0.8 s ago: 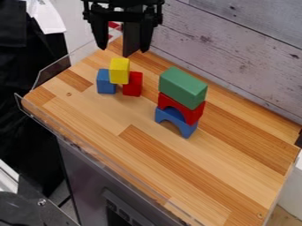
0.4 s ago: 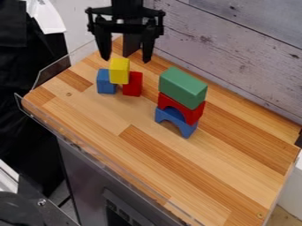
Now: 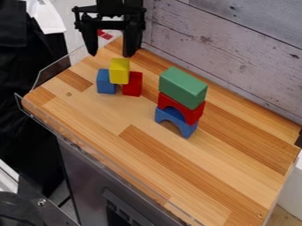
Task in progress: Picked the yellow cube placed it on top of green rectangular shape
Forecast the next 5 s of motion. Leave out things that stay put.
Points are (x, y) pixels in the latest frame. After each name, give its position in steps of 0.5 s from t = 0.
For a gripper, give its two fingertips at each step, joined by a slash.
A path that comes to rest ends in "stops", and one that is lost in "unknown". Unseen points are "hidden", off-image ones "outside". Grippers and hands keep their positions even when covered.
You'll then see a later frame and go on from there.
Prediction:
yellow cube: (119, 71) (119, 71) (119, 71) (119, 71) (118, 71) (115, 60) (124, 18) (150, 12) (174, 31) (177, 52) (178, 64)
black robot gripper: (93, 56)/(130, 57) (97, 57)/(134, 60) (97, 62)/(134, 65) (98, 70)/(134, 72) (101, 77)/(130, 79) (102, 65)/(127, 67) (107, 21)/(134, 25) (132, 16)/(160, 23) (157, 37)/(184, 45) (159, 56)/(185, 64) (159, 66)/(186, 77)

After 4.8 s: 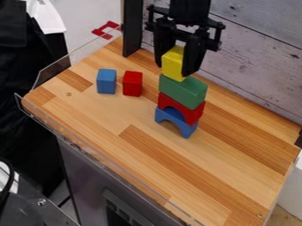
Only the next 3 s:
yellow cube: (177, 63) (178, 65) (179, 68) stops
black robot gripper: (159, 67)/(185, 76) (159, 65)/(188, 77) (158, 64)/(191, 77) (151, 59)/(188, 74) (119, 43)/(157, 54) (91, 35)/(130, 44) (87, 51)/(124, 60)

